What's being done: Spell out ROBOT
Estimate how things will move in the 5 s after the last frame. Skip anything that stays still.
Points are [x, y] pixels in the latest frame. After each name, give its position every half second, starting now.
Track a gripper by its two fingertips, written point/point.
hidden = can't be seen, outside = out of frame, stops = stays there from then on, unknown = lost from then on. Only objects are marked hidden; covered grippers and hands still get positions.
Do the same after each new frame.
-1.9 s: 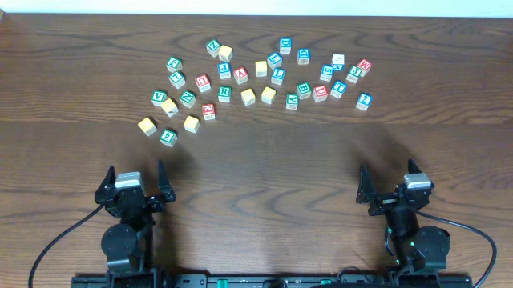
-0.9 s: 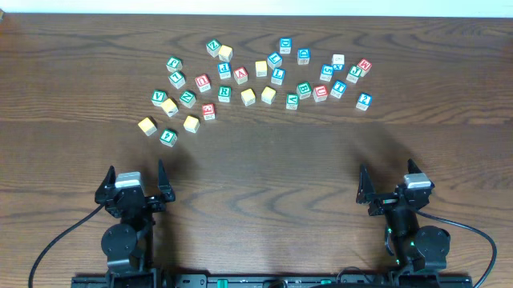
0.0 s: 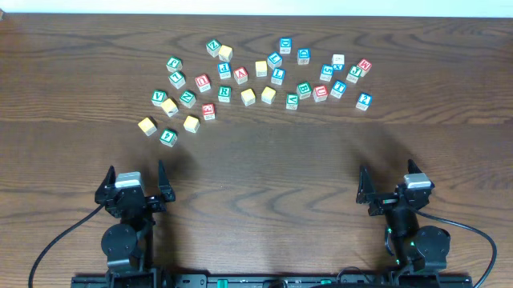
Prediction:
robot's left gripper: [115, 168]/[159, 162] [115, 168]/[159, 162] [116, 169]/[160, 164] [112, 149]/[158, 146] [119, 124]/[164, 123] [110, 100]/[157, 99] [108, 78]/[154, 76] [114, 82]/[158, 80] [128, 79]/[172, 78] [171, 74]/[210, 70] [202, 77]/[237, 74]
robot's right gripper: [363, 166]/[404, 160] [363, 166]/[404, 160] [363, 165]/[405, 160] [364, 164]/[406, 159] [367, 161]/[410, 155] [368, 131]/[411, 126] [355, 93]/[395, 90] [346, 87]/[382, 87] [346, 87]/[382, 87] [346, 93]/[382, 92] [346, 93]/[382, 92]

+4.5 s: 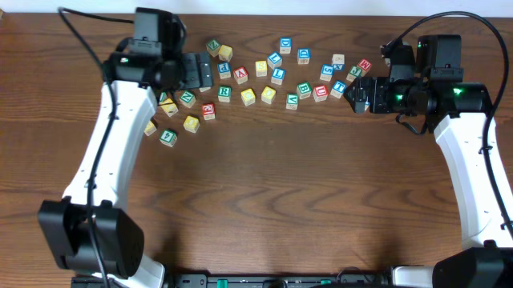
green R letter block: [224, 94] [224, 94] [224, 94] hidden [224, 94] [224, 94] hidden hidden [224, 107] [234, 117] [244, 126]
robot's left gripper: [171, 74]/[210, 70] [202, 77]/[237, 74] [199, 79]/[233, 76] [206, 87]/[233, 87] [210, 85]/[233, 86] [213, 89]/[232, 90] [215, 90]/[230, 90] [217, 91]/[227, 91] [210, 89]/[220, 88] [233, 116]/[243, 116] [240, 121]/[250, 122]

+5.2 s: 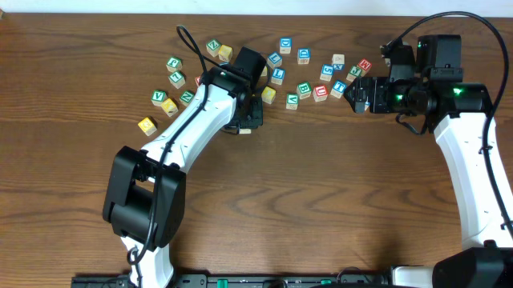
green R letter block: [245, 127] [245, 131] [249, 138] stops
robot's left gripper: [240, 121]/[250, 121] [240, 126]/[250, 125] [242, 133]/[254, 133] [237, 130]/[255, 130] [234, 69]/[256, 67] [238, 67]/[258, 66] [252, 70]/[272, 70] [255, 85]/[274, 86] [258, 88]/[276, 93] [262, 88]/[277, 93] [264, 93]/[274, 96]

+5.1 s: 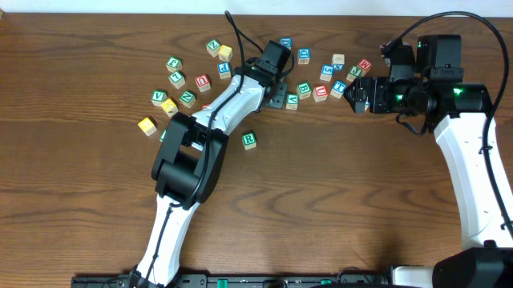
yellow O letter block: hidden hidden [258, 119] [261, 134] stops
robot's left gripper: [264, 93]/[273, 96] [259, 93]/[269, 94] [255, 117]/[264, 116] [255, 133]/[264, 131] [255, 133]/[264, 131] [255, 134]/[264, 132] [254, 135]/[267, 132] [253, 130]/[269, 127] [247, 102]/[265, 99] [229, 105]/[247, 102] [228, 126]/[229, 126]

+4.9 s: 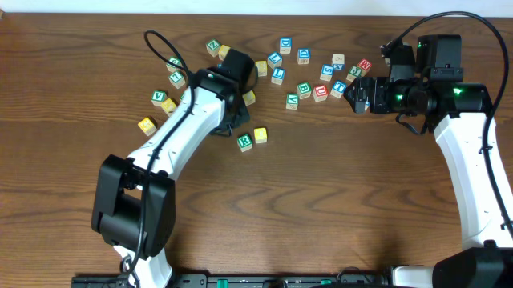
green R letter block: [244, 142] [245, 144] hidden hidden [256, 137] stops
robot's left gripper: [224, 122]/[227, 121] [229, 142]/[230, 141] [242, 149]/[243, 148] [245, 144]/[246, 143] [245, 132]/[246, 132] [239, 126]/[241, 125] [238, 117]/[239, 117] [226, 104]/[227, 104] [227, 103]/[228, 103] [240, 90]/[242, 90] [234, 86]/[243, 86]

